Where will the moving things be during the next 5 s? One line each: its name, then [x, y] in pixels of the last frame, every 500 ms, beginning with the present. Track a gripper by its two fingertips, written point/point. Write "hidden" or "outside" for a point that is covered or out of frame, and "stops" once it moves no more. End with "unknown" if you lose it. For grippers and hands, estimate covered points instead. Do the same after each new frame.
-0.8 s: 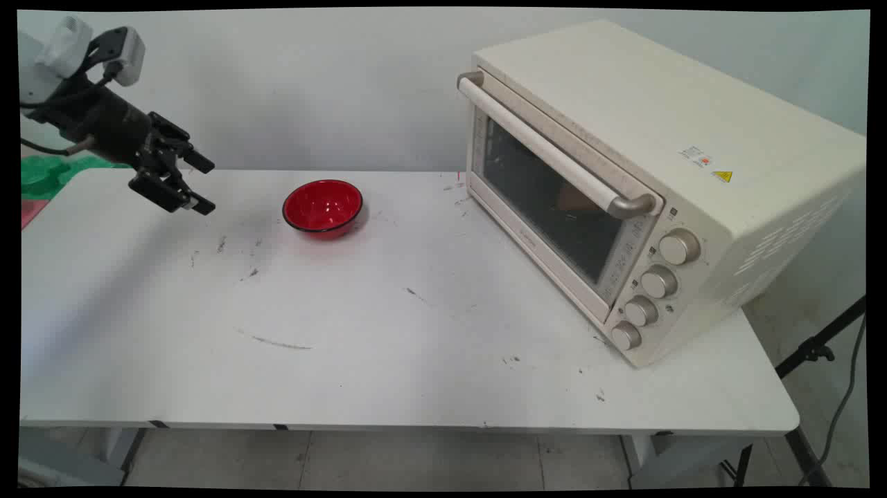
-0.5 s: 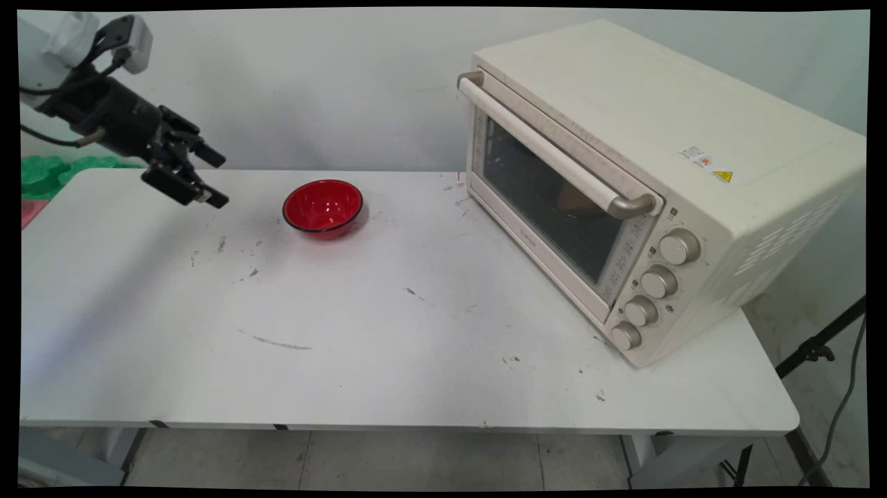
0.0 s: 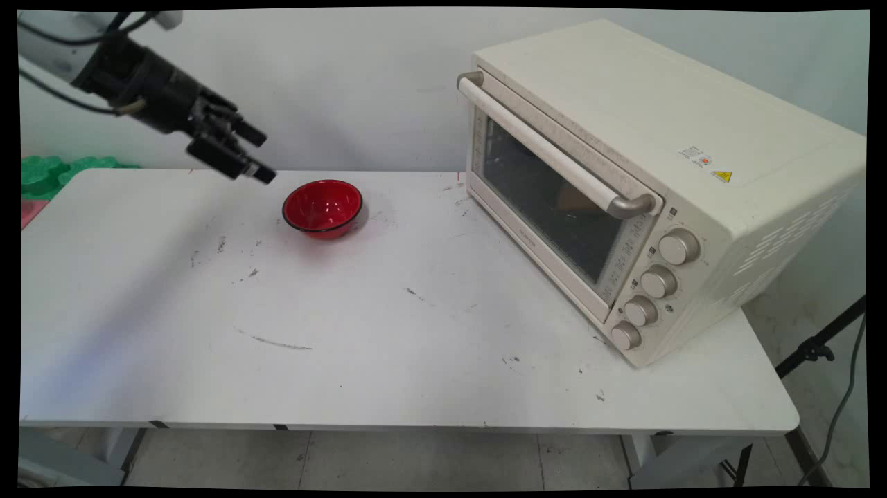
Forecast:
oven door with glass window and handle: [549, 191] [549, 191] [549, 191] [549, 191] [549, 191] [549, 191] [549, 191] [549, 191] [544, 194] [535, 200] [520, 210]
black robot gripper: [272, 178]/[263, 141] [342, 138]/[335, 127] [410, 110]/[403, 107] [469, 88]/[462, 92] [508, 87]/[497, 95] [531, 98]/[518, 109] [536, 106]/[523, 117] [533, 114]/[522, 123] [525, 126]/[514, 134] [509, 139]/[500, 147] [480, 159]/[470, 168]

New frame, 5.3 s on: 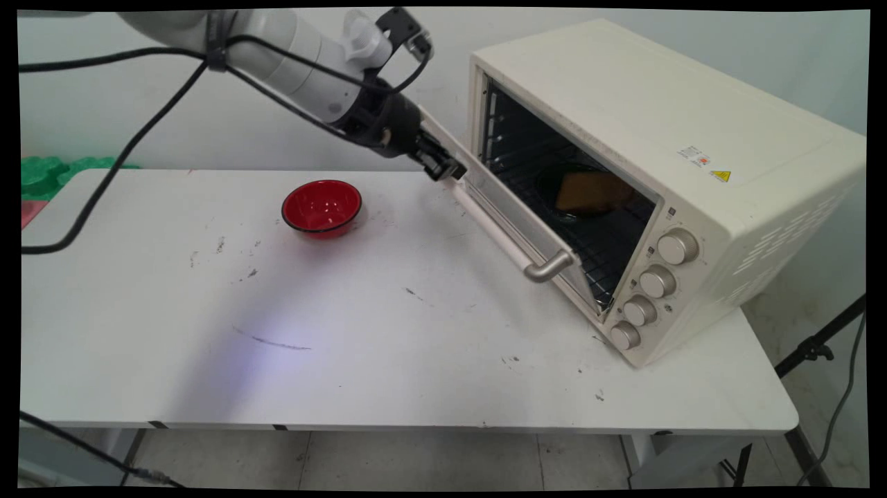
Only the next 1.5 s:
oven door with glass window and handle: [511, 217] [497, 229] [488, 239] [481, 248]
black robot gripper: [463, 172]/[453, 181] [441, 194]/[431, 203] [427, 212]/[415, 221] [414, 227]/[403, 235]

